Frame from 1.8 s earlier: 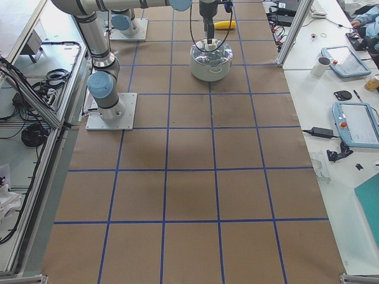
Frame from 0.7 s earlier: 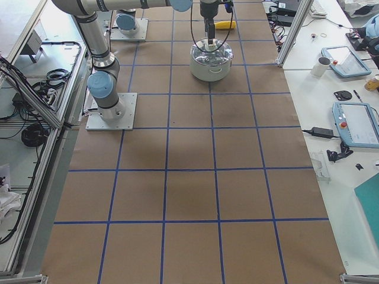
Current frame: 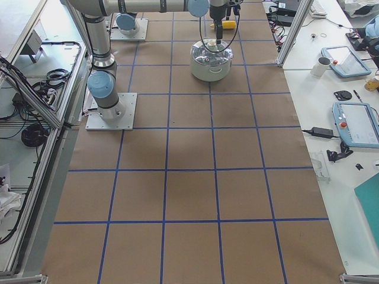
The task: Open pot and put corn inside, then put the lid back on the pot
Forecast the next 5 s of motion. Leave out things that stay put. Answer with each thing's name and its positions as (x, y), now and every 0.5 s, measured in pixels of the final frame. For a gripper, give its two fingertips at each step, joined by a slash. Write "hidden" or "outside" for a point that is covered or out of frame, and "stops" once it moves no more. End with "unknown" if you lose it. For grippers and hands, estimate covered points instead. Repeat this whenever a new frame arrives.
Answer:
yellow corn cob: (224, 25) (224, 25) (224, 24) (224, 21) (223, 14) (222, 6) (220, 11) (217, 20) (214, 28) (213, 37) (212, 46)
glass pot lid: (211, 52) (211, 52) (211, 52) (211, 52) (211, 52) (211, 52) (212, 54) (212, 57) (212, 60) stops
left gripper: (219, 44)/(219, 39) (214, 45)/(214, 41) (212, 47)/(212, 42) (212, 49)/(212, 44) (212, 50)/(212, 46) (213, 51)/(213, 47) (213, 53)/(213, 50) (214, 55)/(214, 52) (214, 58)/(214, 55) stops
right gripper: (227, 21)/(227, 17) (227, 25)/(227, 21) (227, 26)/(227, 22) (226, 23)/(226, 19) (225, 16)/(225, 12) (224, 8)/(224, 4) (222, 13)/(222, 10) (218, 21)/(218, 18) (215, 30)/(215, 26) (214, 38)/(214, 35) (213, 47)/(213, 44)

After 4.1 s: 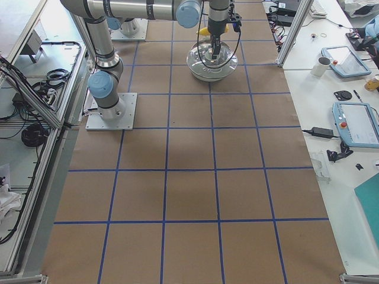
yellow corn cob: (213, 30) (212, 39) (212, 48) (211, 54) (211, 56) (211, 59) stops
glass pot lid: (212, 60) (212, 61) (211, 61) (211, 58) (212, 54) (213, 49) (213, 48) (213, 49) stops
left gripper: (214, 59)/(214, 56) (214, 59)/(214, 56) (213, 60)/(213, 57) (214, 57)/(214, 54) (214, 52)/(214, 49) (215, 47)/(215, 44) (215, 46)/(215, 43) (215, 47)/(215, 44) stops
right gripper: (214, 32)/(214, 28) (214, 41)/(214, 37) (213, 49)/(213, 46) outside outside outside outside outside outside outside outside

